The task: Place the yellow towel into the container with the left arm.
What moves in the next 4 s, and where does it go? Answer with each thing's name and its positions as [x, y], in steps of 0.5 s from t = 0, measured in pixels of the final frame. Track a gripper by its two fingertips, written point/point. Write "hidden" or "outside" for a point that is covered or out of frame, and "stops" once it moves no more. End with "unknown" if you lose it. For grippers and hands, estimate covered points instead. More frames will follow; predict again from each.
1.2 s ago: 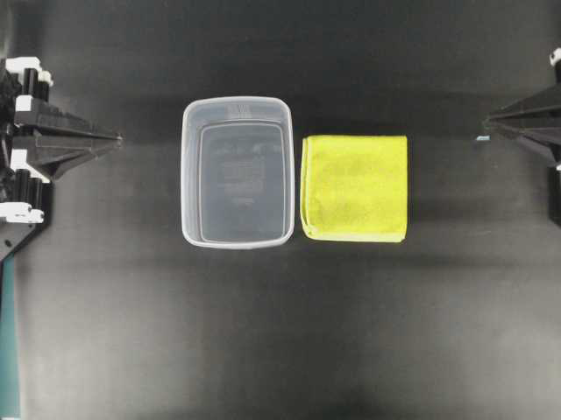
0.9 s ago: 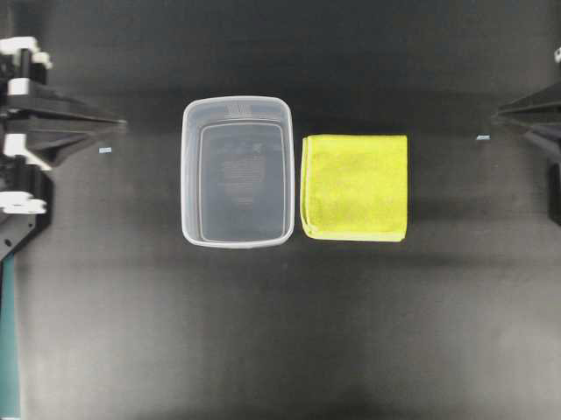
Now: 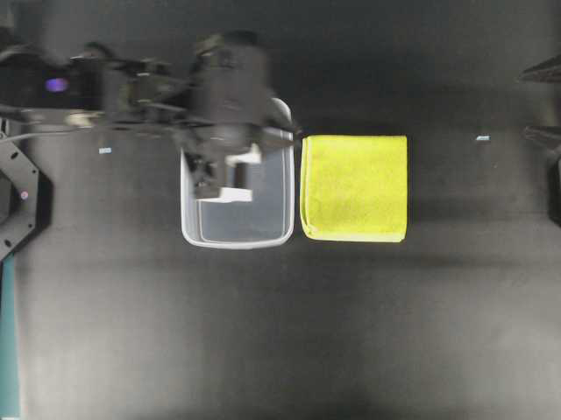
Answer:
yellow towel: [354, 188] [354, 188] [354, 188] [360, 186] [333, 177] [265, 169] [242, 164] [241, 164] [240, 177]
robot's left gripper: [300, 121]/[300, 142] [366, 119]/[363, 181] [367, 158]/[363, 211] [367, 199]/[366, 208] [375, 160]/[374, 171] [261, 153]/[260, 164] [243, 150]/[242, 160] [242, 150]/[241, 160] [252, 130]/[245, 190]
robot's right gripper: [539, 132]/[533, 63] [557, 126]/[551, 54] outside/[557, 50] outside/[558, 49] outside outside outside stops

